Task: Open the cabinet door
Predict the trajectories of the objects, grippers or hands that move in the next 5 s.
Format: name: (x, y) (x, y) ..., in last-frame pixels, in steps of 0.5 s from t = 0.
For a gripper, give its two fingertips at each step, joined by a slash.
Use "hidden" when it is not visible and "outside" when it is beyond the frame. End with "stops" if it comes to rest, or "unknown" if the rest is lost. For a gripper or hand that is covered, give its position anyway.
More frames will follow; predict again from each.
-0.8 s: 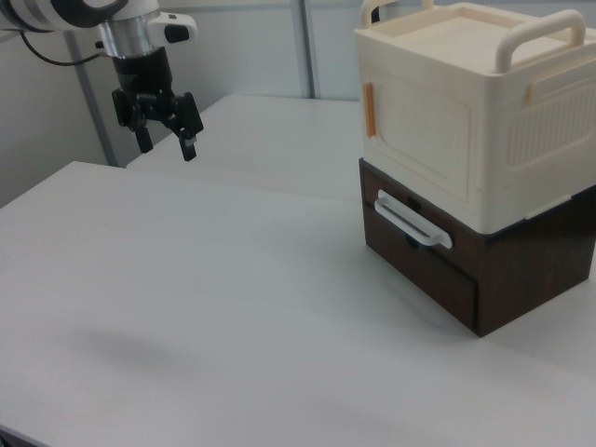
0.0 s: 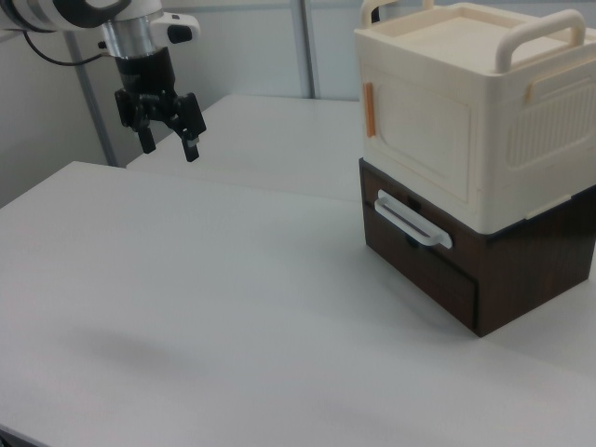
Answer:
gripper: (192, 160)/(153, 153) (216, 154)/(177, 146) (297, 138)/(262, 128) (356, 110)/(326, 98) (364, 104)/(336, 94) (365, 95)/(340, 87) (379, 102)/(357, 94) (373, 102)/(367, 100) (371, 103)/(366, 101) (343, 122)/(336, 118) (307, 131)/(285, 114)

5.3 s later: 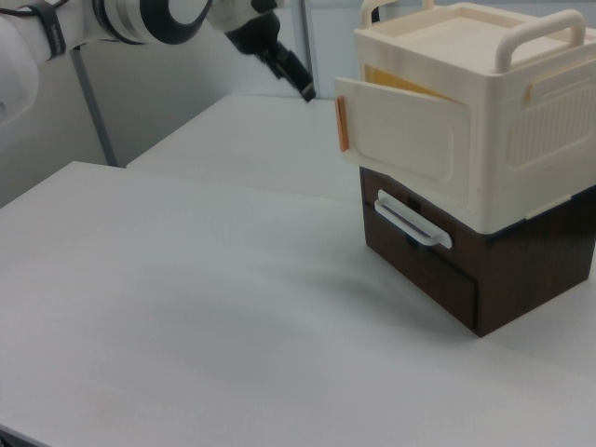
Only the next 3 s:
cream cabinet door with copper handle: (401, 138) (401, 138) (401, 138) (398, 149) (392, 167) (388, 183) (395, 188)
gripper: (311, 96)/(284, 75) (340, 53)/(308, 32) (361, 67)/(326, 52) (361, 92)/(323, 86) (344, 114)/(304, 109) (362, 149)/(319, 140) (323, 154)/(281, 145)

